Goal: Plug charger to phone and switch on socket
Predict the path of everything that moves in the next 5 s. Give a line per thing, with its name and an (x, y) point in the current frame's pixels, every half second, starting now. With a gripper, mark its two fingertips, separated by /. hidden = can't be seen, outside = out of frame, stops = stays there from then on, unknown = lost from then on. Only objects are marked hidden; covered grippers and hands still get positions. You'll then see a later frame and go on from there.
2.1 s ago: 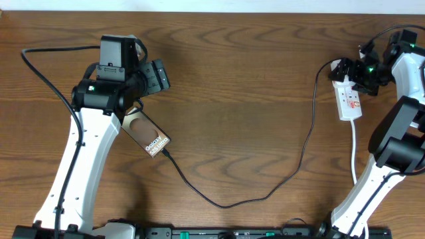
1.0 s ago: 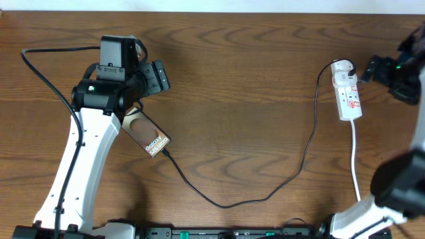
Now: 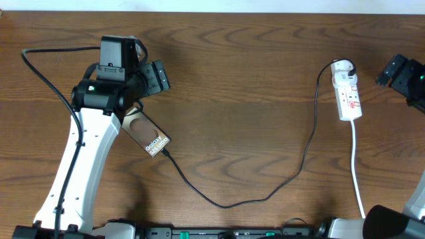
robot's left gripper: (136, 82)/(164, 73) (129, 96)/(159, 87) (113, 101)/(144, 92) (109, 110)/(138, 107) (100, 125)/(129, 122) (113, 137)/(139, 131) (117, 139)/(144, 133) stops

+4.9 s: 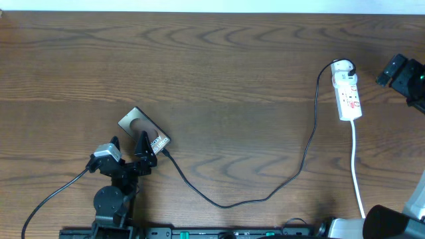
robot's right gripper: (381, 77)/(417, 100) (381, 77)/(417, 100) (383, 78)/(420, 101) (391, 49)/outside (343, 71)/(381, 82) (326, 120)/(359, 127) (324, 132)/(356, 140) (322, 134)/(359, 139) stops

